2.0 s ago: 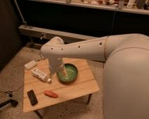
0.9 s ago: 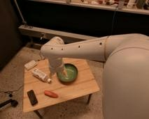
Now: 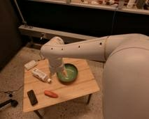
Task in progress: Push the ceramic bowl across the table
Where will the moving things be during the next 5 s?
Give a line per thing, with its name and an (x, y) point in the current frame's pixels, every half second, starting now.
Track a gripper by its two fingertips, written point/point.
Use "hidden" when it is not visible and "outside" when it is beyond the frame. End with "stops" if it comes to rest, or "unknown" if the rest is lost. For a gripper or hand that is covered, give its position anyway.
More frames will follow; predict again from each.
robot's right gripper: (50, 79)/(65, 77) (50, 79)/(65, 77) (50, 79)/(65, 77) (50, 80)/(64, 77) (49, 83)/(62, 79) (50, 86)/(63, 82) (52, 86)/(64, 82) (53, 89)/(66, 85) (54, 91)/(66, 87) (54, 89)/(66, 86) (56, 88)/(68, 85)

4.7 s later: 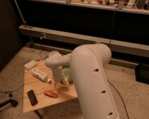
green ceramic bowl: (68, 73) (68, 73) (68, 72) (68, 72) (68, 71) (69, 70) (70, 68) hidden hidden hidden hidden
robot's right gripper: (55, 89)/(67, 86) (56, 88)/(68, 85) (55, 85)/(66, 83) (56, 83)/(67, 81) (56, 84)/(67, 82) (56, 81)/(67, 80) (58, 78)/(68, 77) (57, 76)/(68, 75) (58, 75)/(68, 74) (59, 73)/(69, 73) (62, 69)/(72, 70)

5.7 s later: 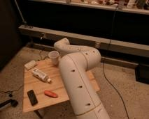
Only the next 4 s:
robot's right gripper: (63, 68)/(73, 68) (62, 67)/(72, 67) (62, 66)/(72, 66) (61, 64)/(71, 64) (61, 60)/(71, 60) (61, 57)/(71, 57) (63, 59)/(72, 58) stops

